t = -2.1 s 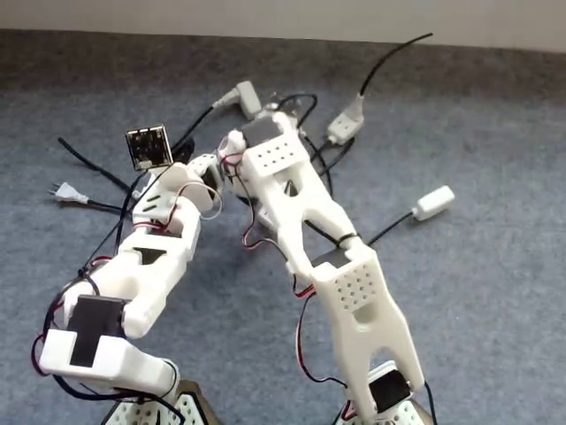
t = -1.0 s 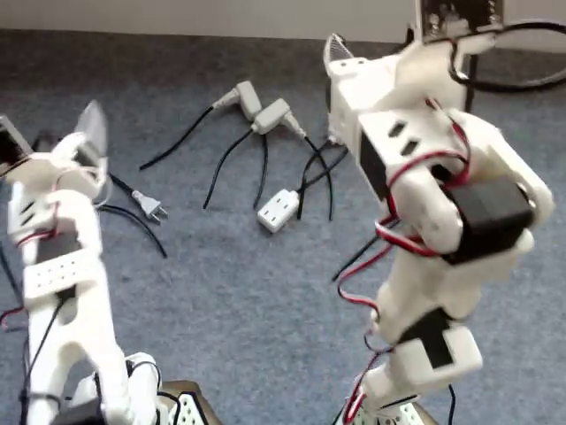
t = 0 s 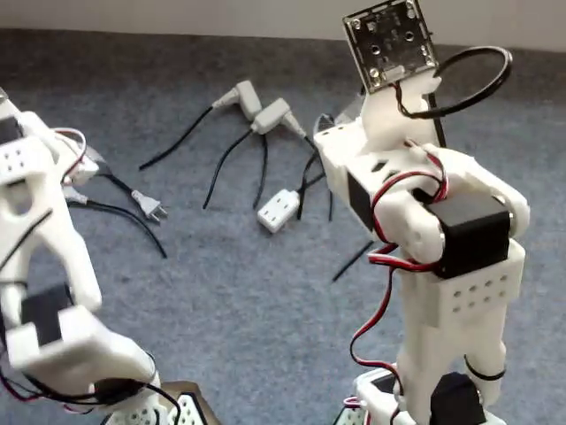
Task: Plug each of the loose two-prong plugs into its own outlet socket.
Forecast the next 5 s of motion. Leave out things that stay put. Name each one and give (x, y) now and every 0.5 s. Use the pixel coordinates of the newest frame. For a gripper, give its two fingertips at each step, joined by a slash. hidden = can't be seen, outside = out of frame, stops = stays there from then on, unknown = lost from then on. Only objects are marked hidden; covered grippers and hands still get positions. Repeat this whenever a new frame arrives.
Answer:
white two-prong plug with black cord: (69, 194) hidden (69, 194) (69, 194) (67, 193) hidden hidden (204, 5) (205, 29) (208, 68) (240, 89)
left gripper: (58, 184)/(110, 172) (55, 181)/(100, 150) (59, 204)/(85, 183) (66, 204)/(83, 186) (66, 199)/(76, 189) (56, 127)/(68, 120) (117, 48)/(134, 44) (194, 16)/(219, 17) (197, 43)/(223, 43) (203, 85)/(227, 82) (235, 104)/(259, 101)
right gripper: (323, 114)/(371, 111) (303, 124)/(354, 119) (300, 122)/(350, 116) (278, 131)/(329, 121) (278, 131)/(329, 121) (281, 128)/(333, 120) (356, 97)/(409, 99) (375, 86)/(428, 91) (375, 85)/(428, 91) (375, 84)/(428, 90) (329, 99)/(358, 99)

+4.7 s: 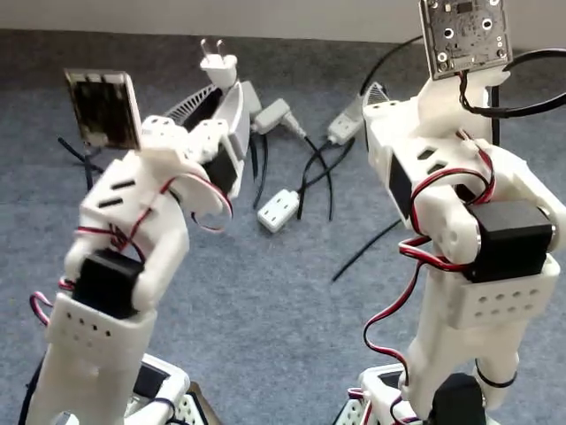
white two-prong plug with black cord: (219, 69) (254, 103) hidden hidden hidden (310, 120) (267, 110) (269, 140) (272, 171) (274, 182) (275, 193)
left gripper: (215, 85)/(238, 82) (249, 116)/(272, 114) (248, 131)/(270, 130) (252, 144)/(273, 143) (260, 142)/(280, 143) (285, 125)/(304, 127) (255, 119)/(272, 120) (259, 141)/(276, 144) (263, 163)/(279, 168) (266, 175)/(283, 180) (268, 185)/(285, 191)
right gripper: (375, 83)/(428, 90) (299, 109)/(311, 105) (260, 122)/(273, 118) (245, 121)/(258, 114) (264, 96)/(277, 89) (287, 93)/(299, 88) (409, 113)/(421, 108) (399, 170)/(411, 166) (388, 226)/(401, 223) (376, 240)/(389, 237) (373, 243)/(386, 240)

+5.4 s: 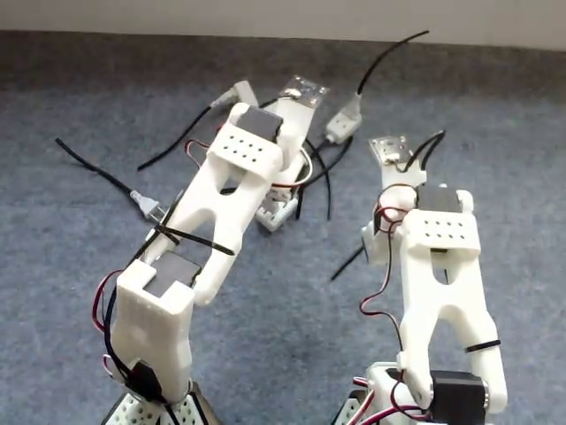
white two-prong plug with black cord: (276, 202) (279, 203) (281, 205) (279, 207) (276, 209) (274, 210) (272, 211) (272, 212) hidden hidden hidden
white socket with attached plug: (346, 123) (346, 123) (346, 123) (346, 123) (346, 123) (346, 123) (345, 123) (342, 119) (334, 106) (327, 92) (323, 84)
left gripper: (269, 194)/(286, 200) (271, 196)/(288, 202) (273, 199)/(290, 204) (271, 200)/(288, 206) (269, 201)/(286, 208) (267, 202)/(285, 208) (265, 203)/(284, 209) (261, 197)/(281, 203) (247, 166)/(266, 171) (232, 134)/(251, 138) (222, 119)/(247, 117)

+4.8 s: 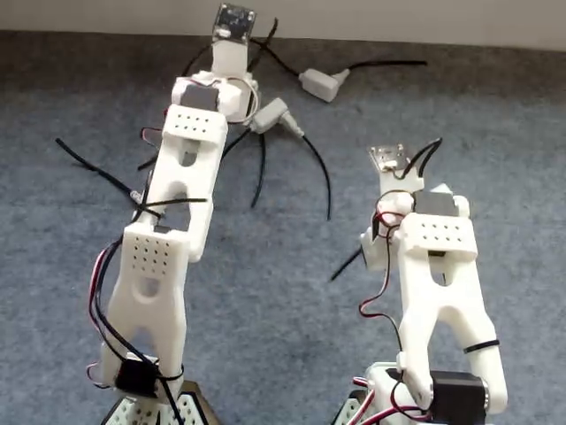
white outlet socket with black cord: (433, 203) (433, 203) (433, 203) (433, 203) (433, 203) (435, 203) (409, 206) (337, 210) (268, 228) (259, 239) (252, 238)
left gripper: (223, 115)/(242, 119) (221, 125)/(254, 114) (166, 110)/(215, 106) (145, 121)/(197, 121) (128, 133)/(180, 130) (126, 141)/(177, 137) (121, 148)/(170, 143) (100, 147)/(150, 138) (91, 148)/(141, 138) stops
right gripper: (371, 249)/(386, 246) (371, 249)/(386, 246) (373, 249)/(388, 246) (413, 207)/(446, 211) (417, 201)/(460, 209) (422, 199)/(456, 210) (398, 200)/(422, 211) (326, 205)/(350, 212) (257, 222)/(281, 231) (247, 233)/(272, 243) (240, 234)/(267, 238)

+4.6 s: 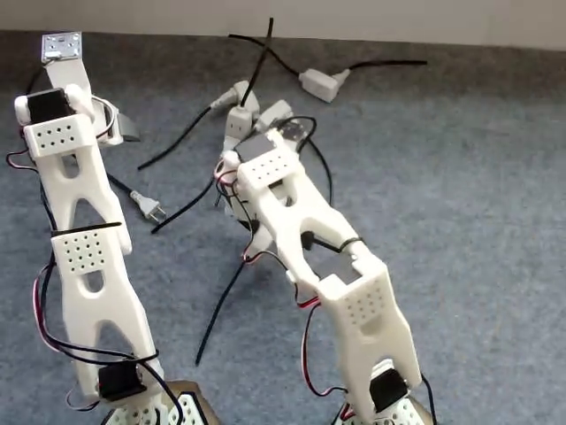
white outlet socket with black cord: (260, 241) (250, 237) (240, 234) (234, 232) stops
left gripper: (90, 149)/(140, 138) (89, 149)/(138, 138) (88, 149)/(137, 139) (93, 148)/(142, 138) (96, 154)/(144, 141) (101, 177)/(144, 160) (126, 208)/(165, 193) (130, 211)/(158, 206) (133, 213)/(152, 214) stops
right gripper: (249, 235)/(273, 244) (237, 234)/(265, 236) (226, 233)/(258, 228) (216, 221)/(253, 210) (224, 187)/(264, 174) (242, 161)/(281, 149) (242, 161)/(281, 149) (239, 162)/(278, 150) stops

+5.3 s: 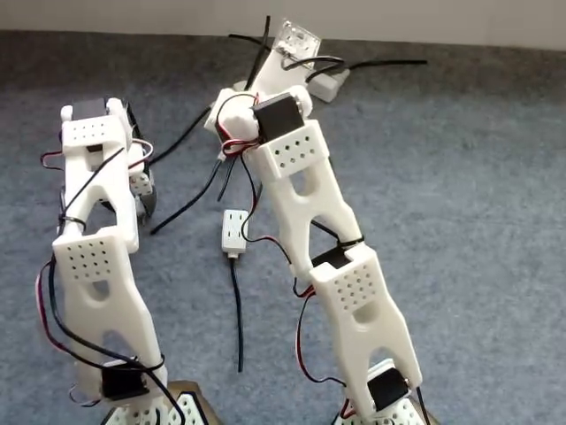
white two-prong plug with black cord: (139, 207) (138, 205) (142, 201) (149, 196) (161, 193) (141, 182) hidden hidden hidden hidden hidden
left gripper: (133, 212)/(149, 214) (133, 210)/(152, 212) (135, 207)/(158, 208) (140, 204)/(176, 204) (152, 200)/(179, 200) (134, 187)/(154, 187) (84, 150)/(102, 149) (73, 188)/(91, 186) (74, 233)/(92, 231) (76, 248)/(93, 246) (75, 241)/(92, 239)

